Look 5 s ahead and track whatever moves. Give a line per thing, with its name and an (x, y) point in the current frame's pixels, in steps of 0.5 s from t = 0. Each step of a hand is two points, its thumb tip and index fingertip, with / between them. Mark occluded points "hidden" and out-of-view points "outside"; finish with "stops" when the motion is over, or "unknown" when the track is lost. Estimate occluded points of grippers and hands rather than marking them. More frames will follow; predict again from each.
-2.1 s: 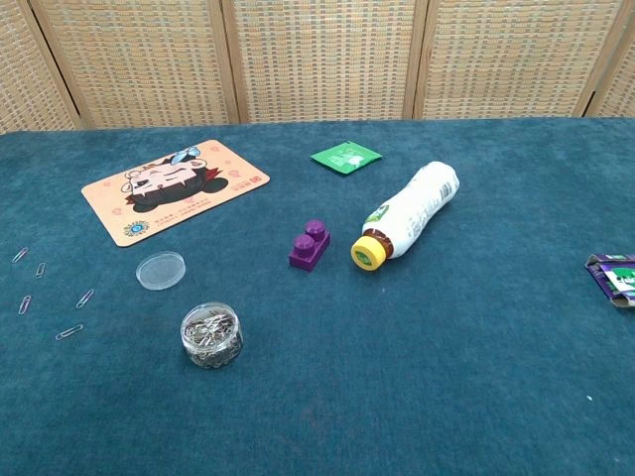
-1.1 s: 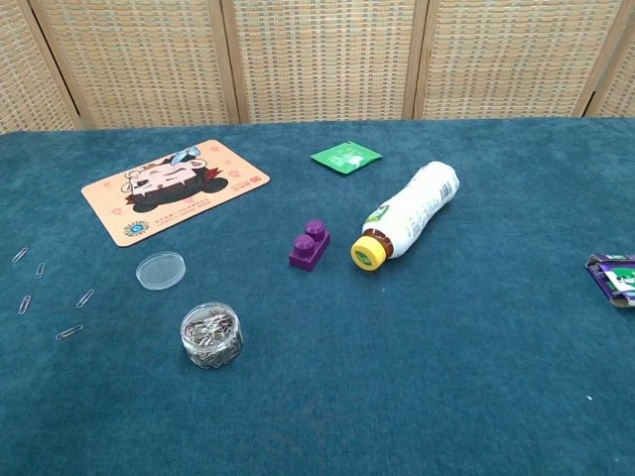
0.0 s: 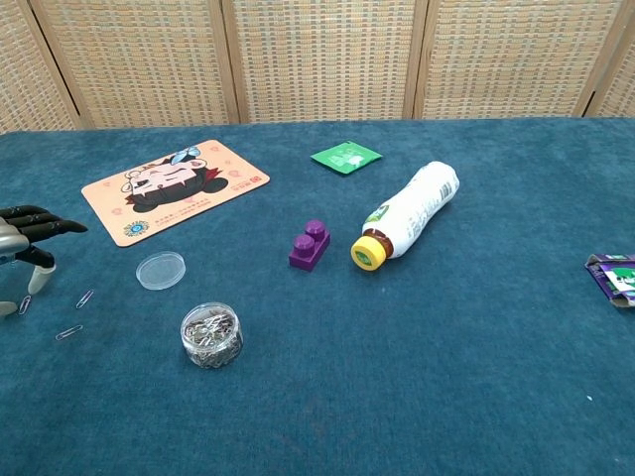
metal paper clip: (25, 304) (26, 304) (25, 308) (22, 306) (52, 260) (134, 257) (199, 303) (209, 319) (210, 326) stops
left robot hand: (14, 307)/(33, 291) (23, 303)/(38, 294) (22, 308)/(28, 304) (19, 306)/(24, 303) (48, 260)/(54, 257) (131, 256)/(136, 252) (195, 300)/(200, 297) (194, 319)/(233, 278) (178, 331)/(273, 228) (88, 278)/(105, 255) outside

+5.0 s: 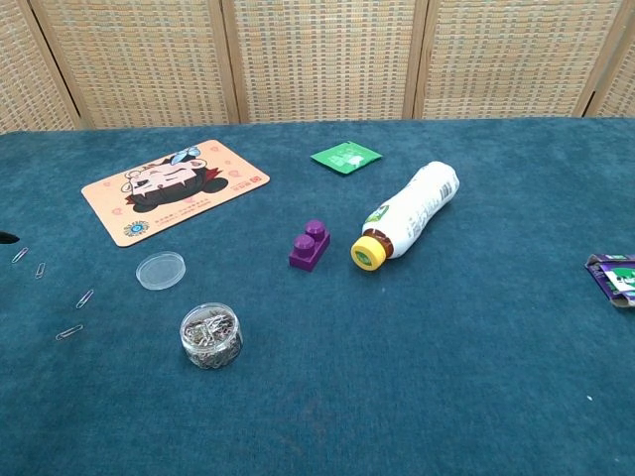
metal paper clip: hidden hidden hidden hidden hidden hidden (0, 304) hidden (96, 269) (190, 304) (199, 317)
left robot hand: outside outside outside outside outside outside outside (14, 292)/(15, 288) (91, 268)/(96, 265) (184, 303)/(189, 299) (189, 317)/(203, 300)

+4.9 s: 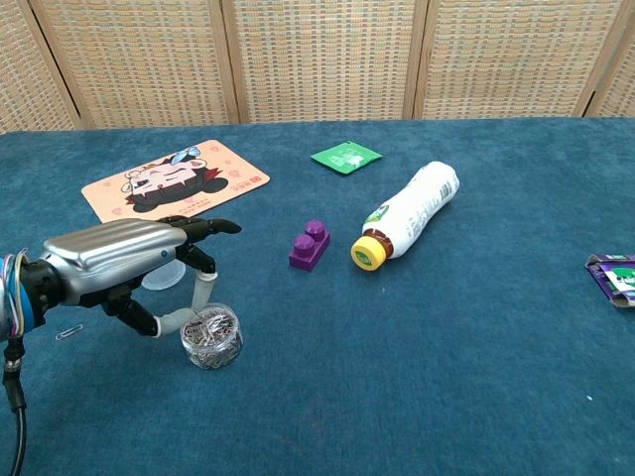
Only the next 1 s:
metal paper clip: (197, 314) (203, 326) (203, 326)
left robot hand: (192, 312)/(196, 308) (181, 337)/(229, 266) (3, 220)/(28, 80)

